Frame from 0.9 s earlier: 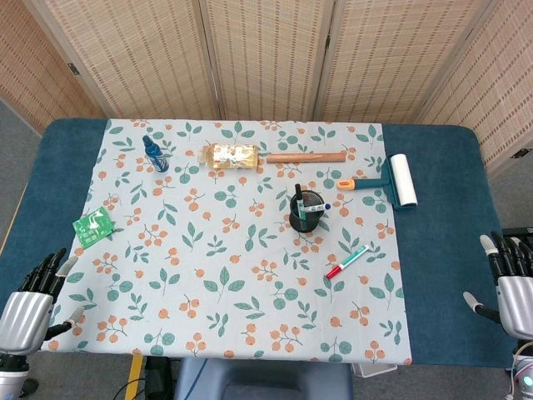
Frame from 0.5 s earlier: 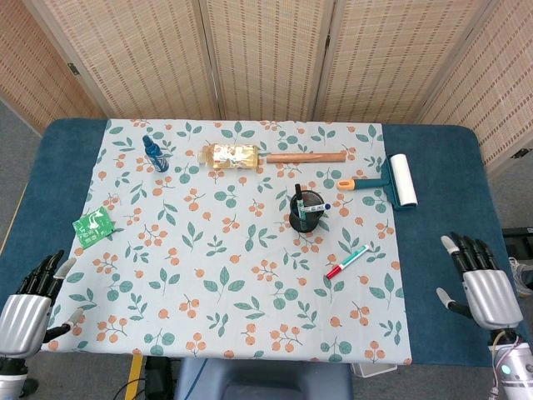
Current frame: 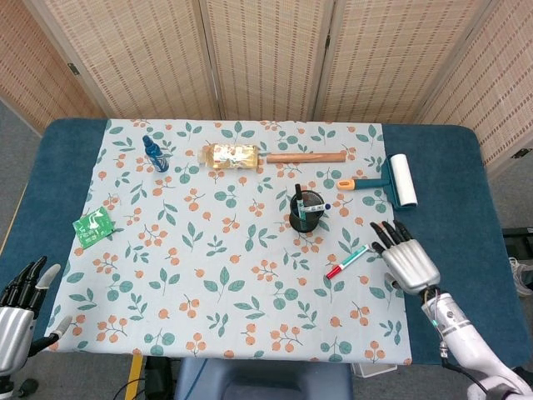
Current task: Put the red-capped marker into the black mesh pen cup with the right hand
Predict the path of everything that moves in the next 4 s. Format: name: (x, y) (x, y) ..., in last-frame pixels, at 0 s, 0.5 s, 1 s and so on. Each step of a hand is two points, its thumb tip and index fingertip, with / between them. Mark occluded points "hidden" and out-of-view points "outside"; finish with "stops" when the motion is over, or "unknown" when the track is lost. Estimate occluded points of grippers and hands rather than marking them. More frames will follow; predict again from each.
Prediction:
red-capped marker: (347, 262) (347, 262) (347, 262) (348, 260) (349, 252) (320, 226) (310, 213) (307, 212) (303, 216)
left robot hand: (70, 317)/(58, 265) (63, 317)/(47, 266) (63, 318)/(46, 267) (61, 319)/(42, 268) (64, 318)/(47, 268) (61, 318)/(44, 267) (58, 317)/(39, 265) (60, 316)/(42, 266) (62, 315)/(45, 264)
right robot hand: (386, 276)/(369, 249) (341, 270)/(331, 255) (337, 268)/(329, 257) (338, 268)/(331, 258) (340, 262)/(337, 249) (307, 230)/(310, 219) (302, 212)/(307, 200) (304, 210)/(312, 190) (313, 215)/(331, 158)

